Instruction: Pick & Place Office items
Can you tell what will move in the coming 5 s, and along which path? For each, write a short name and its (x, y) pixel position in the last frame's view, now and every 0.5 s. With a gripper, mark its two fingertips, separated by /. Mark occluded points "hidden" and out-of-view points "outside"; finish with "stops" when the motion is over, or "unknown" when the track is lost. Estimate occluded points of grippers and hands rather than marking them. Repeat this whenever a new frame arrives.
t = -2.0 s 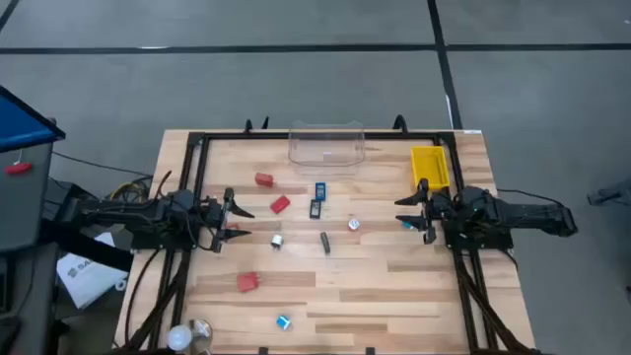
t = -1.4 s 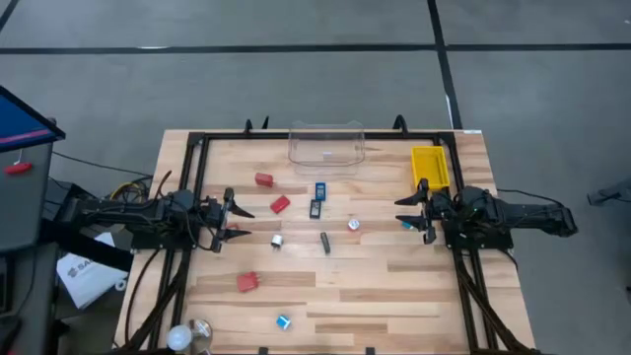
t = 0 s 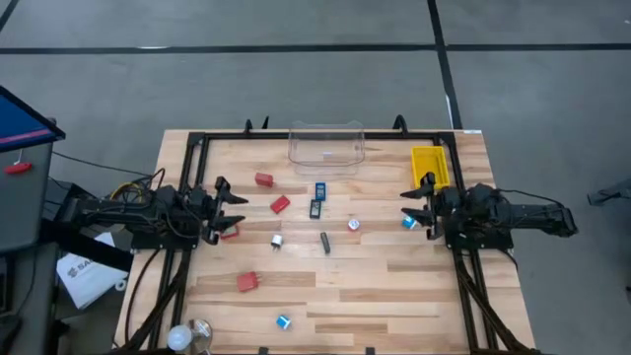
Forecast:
robot's left gripper: (249, 203)/(246, 217) (252, 201)/(248, 215) (243, 201)/(239, 218) (249, 172)/(254, 186) (250, 173)/(253, 186) (251, 135)/(262, 145) (252, 141)/(266, 158) (252, 189)/(259, 219) (243, 218)/(246, 252) stops
robot's right gripper: (401, 209)/(400, 196) (419, 232)/(410, 219) (412, 240)/(404, 228) (405, 224)/(400, 212) (409, 217)/(405, 203) (400, 196)/(405, 184) (404, 211)/(414, 197) (407, 224)/(418, 210) (403, 228)/(414, 214) (404, 221)/(414, 207) (404, 227)/(414, 213)

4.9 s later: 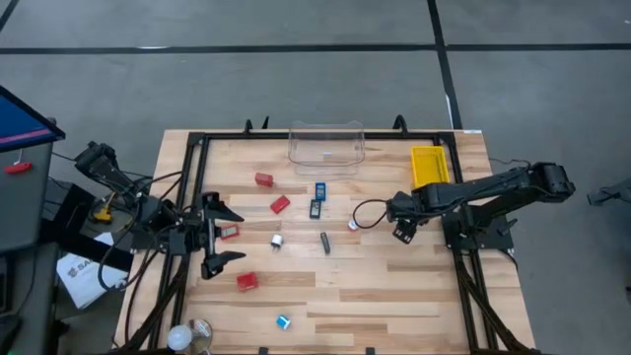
blue and white charger plug: hidden hidden hidden hidden hidden (357, 218) (341, 185) (339, 134) hidden hidden hidden
robot's left gripper: (243, 222)/(245, 256) (243, 222)/(244, 256) (243, 222)/(244, 256) (243, 222)/(244, 256) (243, 222)/(244, 256) (248, 202)/(255, 234) (257, 178)/(268, 204) (268, 160)/(277, 185) (266, 155)/(277, 178) (256, 152)/(269, 173) (254, 151)/(266, 173)
robot's right gripper: (404, 226)/(414, 212) (409, 232)/(418, 218) (405, 232)/(414, 218) (405, 229)/(413, 217) (406, 224)/(410, 217) (374, 225)/(378, 218) (335, 187)/(339, 180) (334, 139)/(340, 134) (334, 141)/(341, 137) (334, 143)/(341, 140) (332, 144)/(339, 142)

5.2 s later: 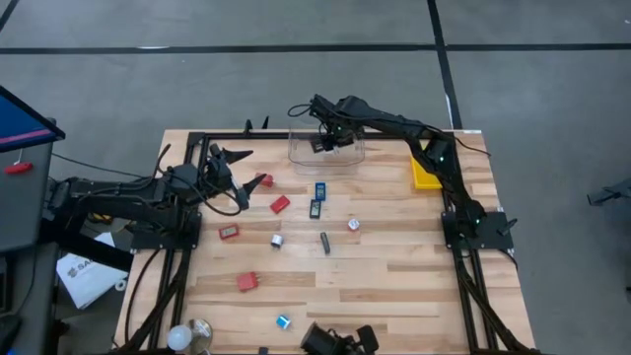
robot's left gripper: (254, 151)/(266, 173) (254, 151)/(266, 173) (254, 151)/(266, 173) (254, 152)/(267, 174) (254, 152)/(267, 174) (254, 152)/(267, 174) (254, 155)/(266, 177) (258, 166)/(268, 188) (264, 181)/(269, 205) stops
robot's right gripper: (330, 149)/(338, 147) (329, 151)/(336, 149) (330, 153)/(337, 150) (327, 157)/(334, 154) (322, 159)/(331, 155) (317, 159)/(328, 155) (345, 141)/(353, 136) (347, 171)/(353, 161) (341, 222)/(348, 211) (345, 207)/(353, 196) (354, 223)/(363, 214)

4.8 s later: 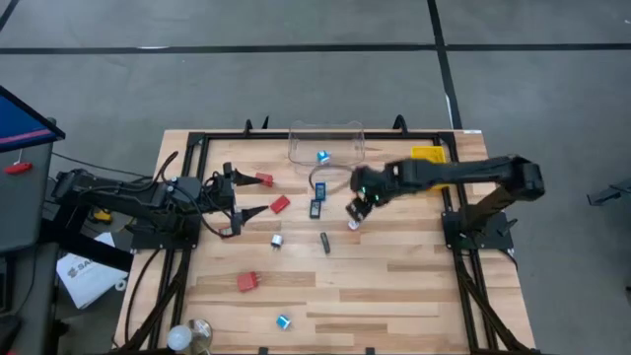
robot's right gripper: (356, 209)/(365, 201) (356, 223)/(366, 214) (350, 227)/(359, 218) (350, 227)/(358, 218) (349, 227)/(358, 218) (348, 227)/(357, 218) (351, 230)/(360, 221) (351, 229)/(359, 220) (353, 227)/(358, 222) (346, 217)/(351, 212) (339, 170)/(345, 166)

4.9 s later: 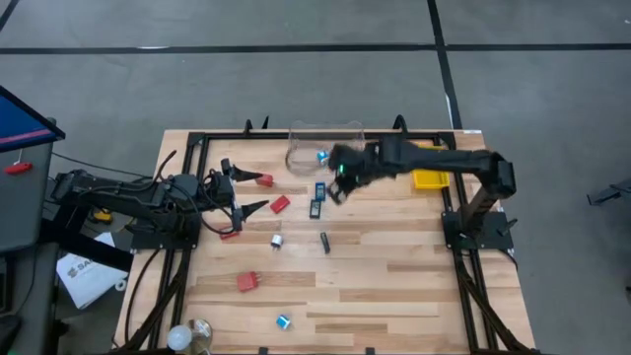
robot's right gripper: (340, 181)/(346, 175) (337, 153)/(343, 149) (335, 147)/(340, 142) (332, 148)/(336, 143) (330, 149)/(334, 143) (326, 148)/(332, 140) (332, 137)/(339, 129) (333, 210)/(337, 197) (330, 232)/(334, 220) (321, 260)/(324, 247) (330, 297)/(332, 282)

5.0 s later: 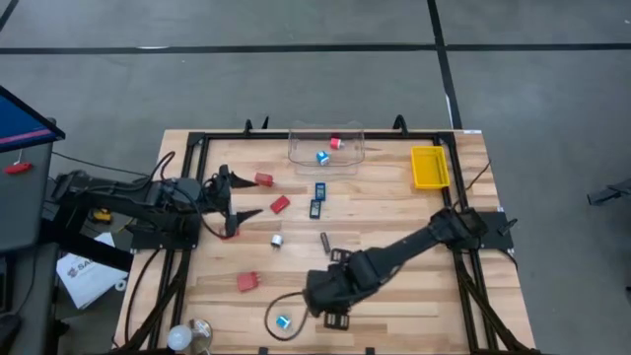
robot's left gripper: (259, 185)/(263, 210) (263, 215)/(266, 238) (263, 217)/(273, 237) (251, 225)/(266, 240) (254, 232)/(272, 241) (265, 242)/(271, 258) (277, 234)/(274, 252) (277, 231)/(274, 249) (278, 231)/(274, 248) (281, 233)/(278, 245) (284, 233)/(283, 243)
robot's right gripper: (330, 297)/(332, 282) (335, 274)/(339, 259) (339, 256)/(344, 241) (354, 245)/(359, 229) stops

